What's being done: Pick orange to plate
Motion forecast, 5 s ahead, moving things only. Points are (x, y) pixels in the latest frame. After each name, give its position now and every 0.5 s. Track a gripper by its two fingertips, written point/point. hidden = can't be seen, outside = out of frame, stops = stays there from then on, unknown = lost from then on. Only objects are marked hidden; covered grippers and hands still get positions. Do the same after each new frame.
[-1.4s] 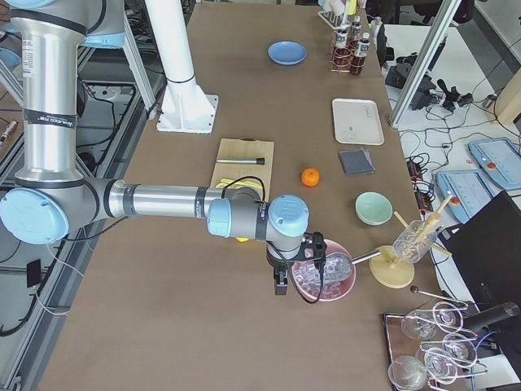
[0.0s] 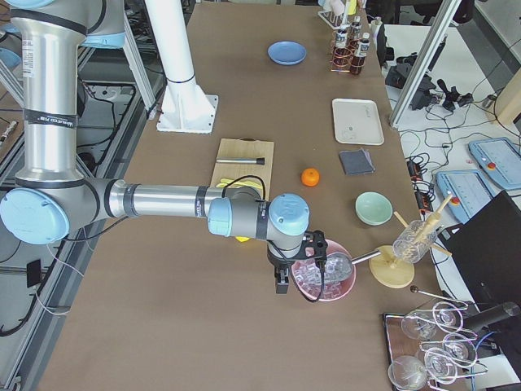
blue plate: (287, 53) (287, 53) (287, 53) (287, 53) (287, 53) (287, 53) (287, 53) (286, 53) (285, 54) (287, 58) (295, 72)
left gripper: outside outside outside outside outside outside (290, 40)/(290, 37) (290, 42)/(290, 39) (289, 45)/(289, 42) (290, 50)/(290, 49) (294, 64)/(294, 63)
right gripper: (282, 292)/(282, 281) (284, 289)/(284, 278) (286, 286)/(286, 275) (293, 277)/(293, 265) (302, 236)/(301, 227) (302, 217)/(302, 208) (303, 198)/(303, 189) (304, 193)/(303, 184) stops

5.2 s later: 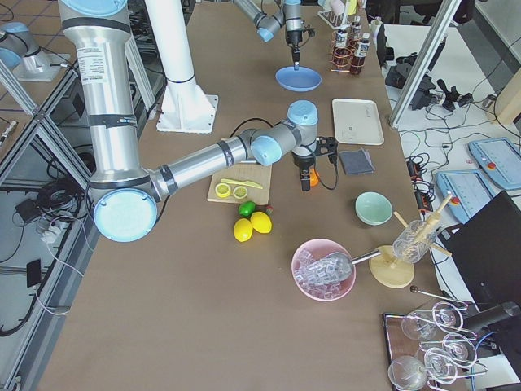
blue plate: (298, 78) (293, 92) (288, 107) (286, 114) stops
left gripper: (296, 70)/(296, 68) (292, 82)/(292, 79) (289, 93)/(289, 90) (287, 99)/(287, 95) outside outside outside outside outside outside outside
right gripper: (306, 191)/(305, 182) (306, 190)/(306, 181) (307, 190)/(306, 181) (307, 190)/(306, 181) (307, 189)/(307, 180) (308, 189)/(307, 180) (308, 184)/(307, 175) (309, 176)/(308, 168) (310, 179)/(309, 171) (311, 182)/(310, 172) (311, 184)/(310, 174)

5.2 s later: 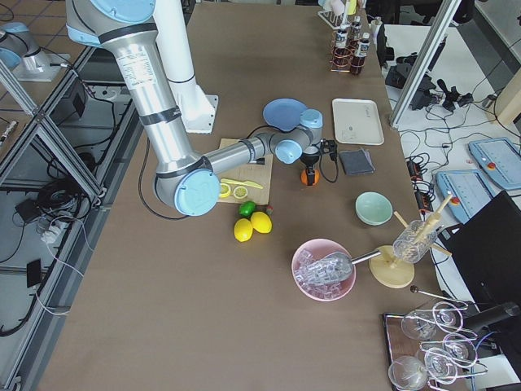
orange fruit: (310, 177) (311, 173) (311, 170) (308, 144) (302, 127) (294, 121) (286, 114) stops
right gripper: (311, 184)/(310, 175) (311, 181)/(310, 172) (310, 178)/(310, 169) (306, 152)/(309, 144) (298, 135)/(303, 128) (290, 128)/(296, 121) (281, 120)/(290, 115) (294, 127)/(301, 121) (312, 137)/(317, 130) (322, 160)/(325, 152) (310, 216)/(312, 207)

